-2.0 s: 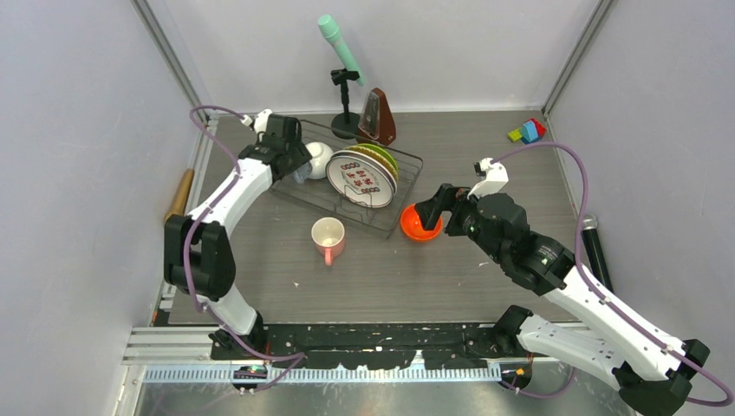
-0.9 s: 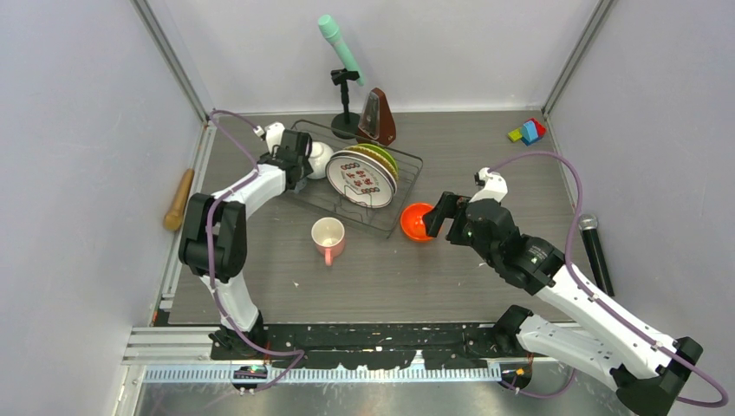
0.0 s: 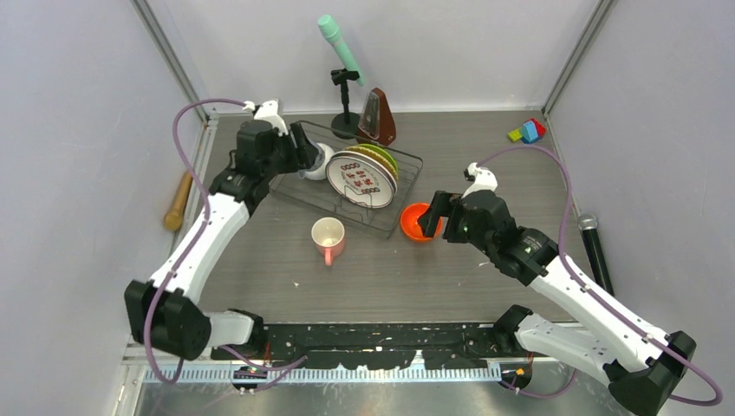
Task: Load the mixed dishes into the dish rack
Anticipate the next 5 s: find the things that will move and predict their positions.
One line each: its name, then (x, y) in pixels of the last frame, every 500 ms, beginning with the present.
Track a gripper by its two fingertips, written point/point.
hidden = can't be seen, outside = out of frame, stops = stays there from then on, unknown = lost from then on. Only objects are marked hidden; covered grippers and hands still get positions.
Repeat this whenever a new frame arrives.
small blue-grey cup: (312, 157) (349, 172) (364, 179) (374, 197) (378, 208) (378, 211) (379, 213) stops
robot's left gripper: (296, 153)/(316, 150) (345, 166)/(353, 183) (365, 172)/(367, 191) (379, 188)/(379, 207) (377, 200)/(375, 219) (378, 202)/(375, 220) (382, 192)/(376, 223) (379, 193)/(376, 224) (358, 194)/(373, 219) (317, 198)/(346, 207) (298, 207)/(329, 206)
robot's right gripper: (420, 219)/(451, 222) (409, 215)/(438, 209) (416, 219)/(445, 212) (415, 220)/(444, 213) (414, 220)/(443, 213) (414, 224)/(443, 218) (416, 224)/(447, 220) (428, 226)/(459, 232) (427, 216)/(447, 229) (426, 222)/(441, 235) (423, 225)/(436, 236)

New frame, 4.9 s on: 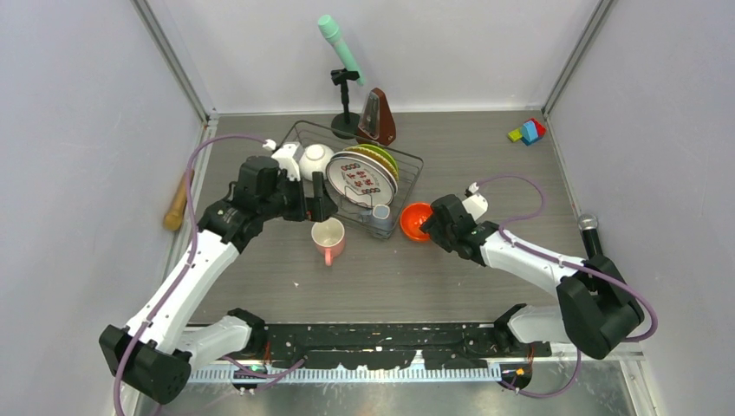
orange bowl: (420, 222) (419, 221) (423, 218) (400, 213) (385, 210) (385, 210) (372, 203) (330, 181) (304, 168) hidden hidden
robot's left gripper: (305, 204)/(336, 206) (289, 230)/(317, 225) (303, 231)/(332, 225) (356, 203)/(373, 203) (360, 198)/(377, 200) (364, 211)/(378, 211) (363, 211)/(376, 212) (327, 174)/(351, 177) (279, 154)/(304, 163) (289, 156)/(308, 171) (283, 162)/(300, 177)
robot's right gripper: (423, 225)/(437, 236) (427, 230)/(435, 236) (439, 228)/(440, 228) (409, 215)/(410, 215) (398, 210)/(399, 210) (398, 210)/(399, 210) (393, 207)/(405, 208) (402, 204)/(421, 206) stops

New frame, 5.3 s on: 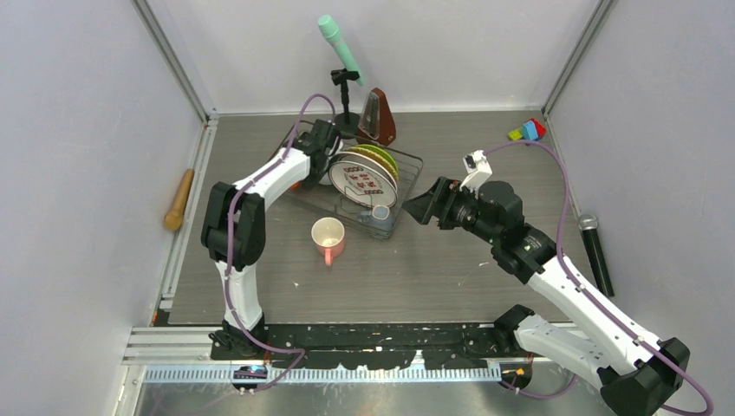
pink mug: (328, 238) (328, 238) (328, 238) (328, 238) (328, 238) (328, 238) (328, 238) (328, 238) (329, 238) (335, 238) (343, 229)
robot's left gripper: (283, 166)/(300, 182) (278, 171)/(293, 188) (275, 169)/(296, 194) (277, 166)/(301, 190) (286, 155)/(311, 177) (286, 147)/(315, 167) (279, 168)/(313, 177) (301, 232)/(327, 232) (309, 238)/(328, 237) (316, 240)/(318, 240) (328, 222)/(328, 221)
robot's right gripper: (404, 204)/(425, 206) (403, 204)/(424, 206) (394, 202)/(416, 205) (360, 215)/(380, 212) (347, 211)/(368, 207) (354, 177)/(381, 178) (352, 172)/(380, 173) (353, 177)/(380, 177) (365, 190)/(390, 188) (377, 208)/(401, 204) (383, 220)/(401, 218)

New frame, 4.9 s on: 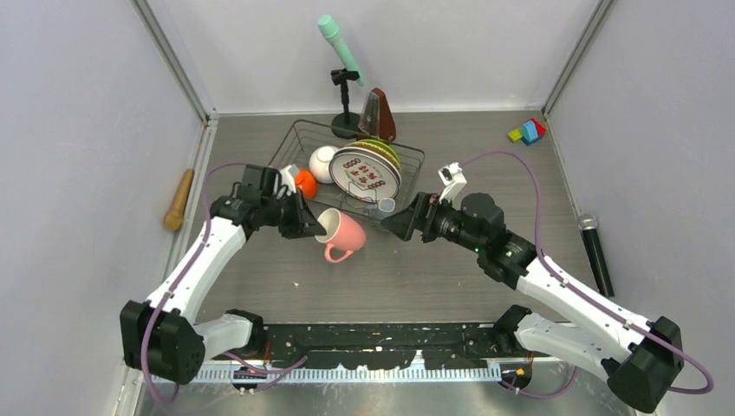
pink mug: (341, 233) (347, 219) (353, 205) (359, 190) (358, 191) (363, 188) (349, 187) (335, 186) (326, 186) (327, 189) (330, 191)
robot's left gripper: (323, 232)/(324, 231) (341, 194)/(341, 193) (344, 185)/(344, 184) (345, 191)/(346, 191) (346, 193)/(347, 191) (313, 192)/(322, 179) (262, 205)/(288, 187) (255, 216)/(281, 197) stops
robot's right gripper: (382, 221)/(403, 219) (375, 203)/(385, 208) (373, 188)/(375, 194) (370, 180)/(369, 188) (366, 180)/(368, 188) (364, 181)/(383, 182) (341, 180)/(358, 158) (326, 179)/(333, 152) (322, 192)/(326, 165) (323, 196)/(327, 169) (322, 200)/(327, 174)

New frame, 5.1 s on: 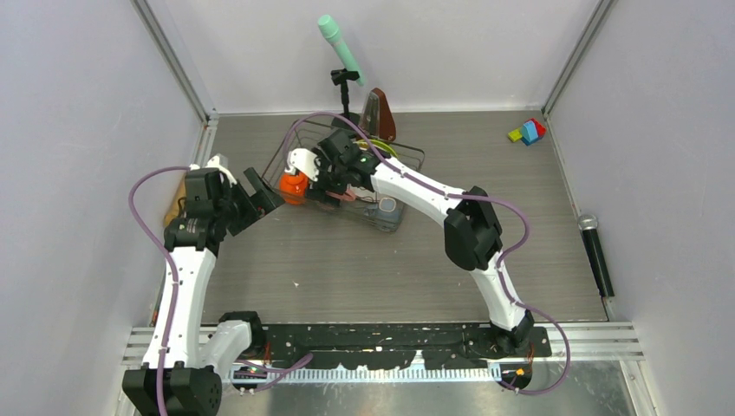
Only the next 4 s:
robot's left gripper: (256, 217)/(282, 199) (258, 217)/(284, 199) (260, 217)/(285, 199) (260, 208)/(287, 194) (259, 216)/(287, 206) (252, 214)/(282, 206) (244, 222)/(275, 217) (247, 217)/(278, 213) (252, 201)/(283, 200)
robot's right gripper: (322, 200)/(327, 174) (320, 200)/(327, 172) (313, 195)/(322, 164) (323, 163)/(344, 130) (425, 189)/(460, 181) (479, 200)/(513, 209) (484, 207)/(514, 216) (488, 201)/(518, 212) (487, 194)/(517, 204)

